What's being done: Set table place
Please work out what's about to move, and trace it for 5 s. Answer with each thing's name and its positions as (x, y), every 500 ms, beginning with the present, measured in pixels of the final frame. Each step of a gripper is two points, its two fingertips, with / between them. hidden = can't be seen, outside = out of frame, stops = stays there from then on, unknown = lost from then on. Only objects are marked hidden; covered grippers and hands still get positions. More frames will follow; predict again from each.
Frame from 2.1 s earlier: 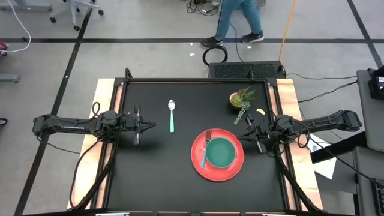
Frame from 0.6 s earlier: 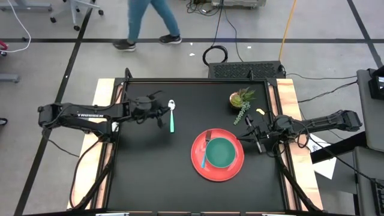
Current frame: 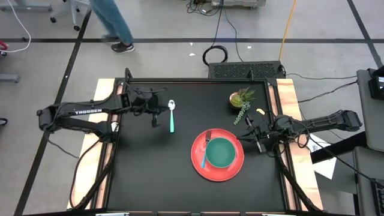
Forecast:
left gripper: (169, 107)/(169, 109) (174, 103)/(174, 105) (174, 101)/(173, 103) (175, 107)/(169, 111) (177, 112)/(168, 117) (178, 115)/(168, 119) (178, 115)/(167, 119) (177, 117)/(166, 119) stops

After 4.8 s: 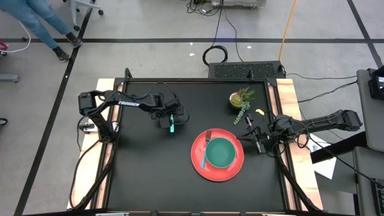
spoon with mint handle: (172, 116) (172, 116) (172, 116) (173, 116) (176, 116) (178, 112) (178, 109) (176, 106) (175, 104) (170, 102) (166, 109)
left gripper: (176, 119)/(168, 119) (175, 119)/(169, 119) (173, 119)/(170, 119) (174, 119)/(171, 120) (177, 117)/(175, 118) (180, 112)/(178, 114) (180, 108)/(178, 111) (177, 105)/(176, 108) (176, 103)/(175, 106) (172, 104)/(171, 106) (170, 111)/(169, 114)

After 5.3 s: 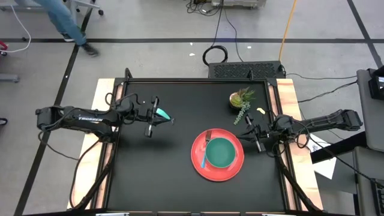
spoon with mint handle: (165, 116) (168, 120) (177, 127) (189, 133) (192, 135) (200, 137) (214, 141) (217, 142) (220, 139) (219, 142) (227, 134)
left gripper: (170, 119)/(170, 121) (173, 123)/(173, 126) (182, 130)/(181, 132) (193, 136)/(192, 138) (197, 138)/(195, 140) (204, 140)/(202, 143) (216, 144)/(214, 147) (219, 146)/(217, 148) (221, 143)/(219, 144) (219, 144)/(217, 147) (228, 137)/(226, 139)

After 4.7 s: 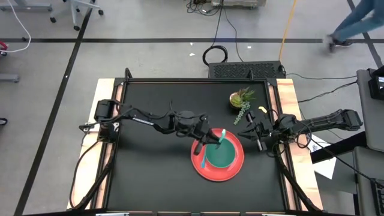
spoon with mint handle: (220, 140) (232, 131) (237, 140) (235, 150) (232, 150) (227, 153) (225, 154) (223, 154) (223, 154) (221, 156) (220, 157)
left gripper: (220, 143)/(218, 145) (233, 133)/(232, 136) (237, 142)/(235, 143) (235, 151)/(232, 153) (232, 150)/(230, 152) (226, 152)/(225, 154) (222, 152)/(222, 155) (221, 152)/(221, 155) (221, 152)/(220, 155) (220, 154)/(218, 156) (219, 155)/(217, 157)

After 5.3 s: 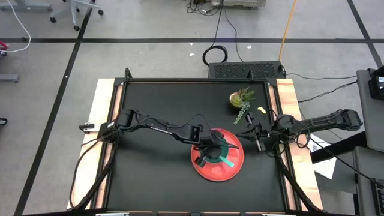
left gripper: (218, 154)/(217, 157) (218, 154)/(217, 157) (219, 154)/(216, 157) (219, 153)/(215, 157) (220, 152)/(215, 158) (220, 151)/(215, 157) (220, 149)/(215, 156) (219, 148)/(214, 155) (218, 147)/(214, 154) (216, 140)/(212, 147) (213, 132)/(211, 140)

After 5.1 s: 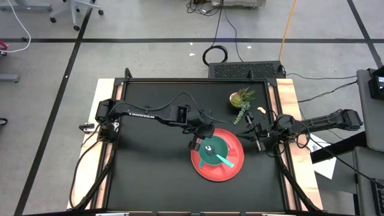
left gripper: (213, 131)/(211, 138) (205, 123)/(204, 128) (198, 115)/(197, 118) (186, 109)/(185, 111) (173, 104)/(172, 106) (158, 106)/(158, 108) (150, 108)/(150, 110) (150, 109)/(150, 111) (148, 113)/(148, 114) (148, 117)/(148, 119) (150, 122)/(150, 124)
right gripper: (236, 134)/(236, 136) (236, 134)/(236, 136) (236, 134)/(236, 136) (236, 134)/(236, 136) (236, 134)/(236, 136) (236, 134)/(236, 136) (236, 134)/(236, 136) (236, 134)/(236, 136) (236, 134)/(236, 136) (238, 132)/(239, 134) (242, 129)/(243, 131)

